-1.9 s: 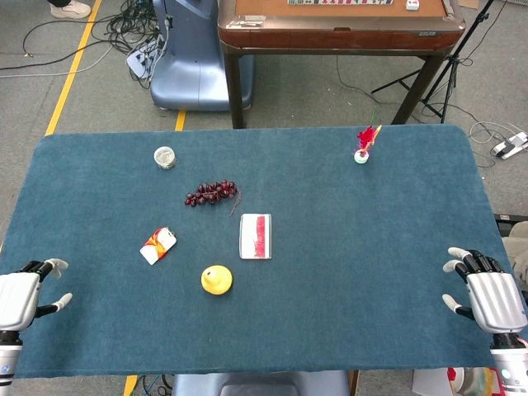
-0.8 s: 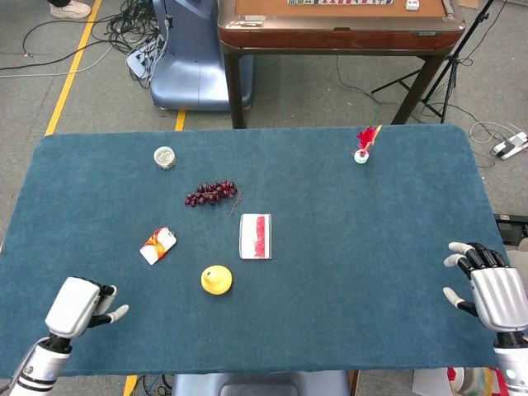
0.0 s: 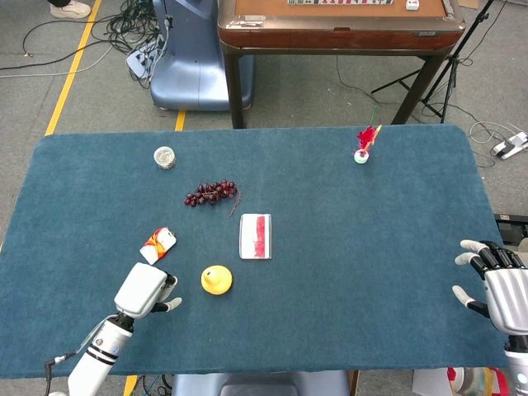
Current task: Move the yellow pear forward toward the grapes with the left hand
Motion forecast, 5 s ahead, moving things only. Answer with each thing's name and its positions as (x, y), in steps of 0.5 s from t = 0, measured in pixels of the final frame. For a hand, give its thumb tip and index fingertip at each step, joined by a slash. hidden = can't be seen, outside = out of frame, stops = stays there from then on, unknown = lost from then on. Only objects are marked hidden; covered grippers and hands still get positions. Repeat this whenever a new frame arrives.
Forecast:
yellow pear: (217, 280) (217, 280) (217, 280) (217, 280) (218, 278) (217, 278) (216, 279) (216, 280) (216, 276) (218, 266) (219, 262)
left robot hand: (181, 300)/(163, 299) (196, 299)/(182, 297) (206, 297)/(193, 295) (212, 294)/(199, 293) (208, 291)/(208, 276) (206, 292)/(220, 251) (213, 298)/(232, 250) (219, 299)/(238, 251) (219, 292)/(236, 243) (216, 282)/(231, 234) (215, 277)/(229, 229)
right robot hand: (454, 287)/(456, 262) (455, 286)/(457, 262) (455, 286)/(457, 262) (456, 286)/(458, 261) (457, 285)/(459, 261) (457, 285)/(460, 260) (458, 285)/(460, 260) (460, 285)/(463, 260) (461, 285)/(464, 260) stops

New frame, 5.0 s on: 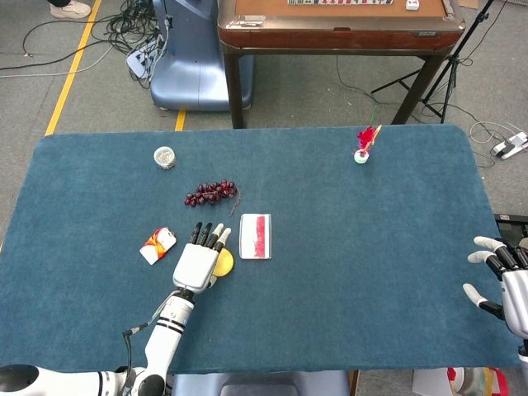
yellow pear: (219, 262) (221, 258) (220, 259) (220, 259) (221, 250) (222, 245) (221, 245) (221, 245) (219, 240) (218, 235) (218, 234)
left robot hand: (215, 277)/(229, 229) (212, 271)/(224, 222) (217, 278)/(233, 230) (222, 275)/(238, 227) (220, 266)/(232, 217) (220, 262)/(230, 212) (224, 266)/(236, 216) (228, 263)/(240, 214) (225, 255)/(232, 206) (212, 254)/(217, 203) (179, 260)/(182, 209)

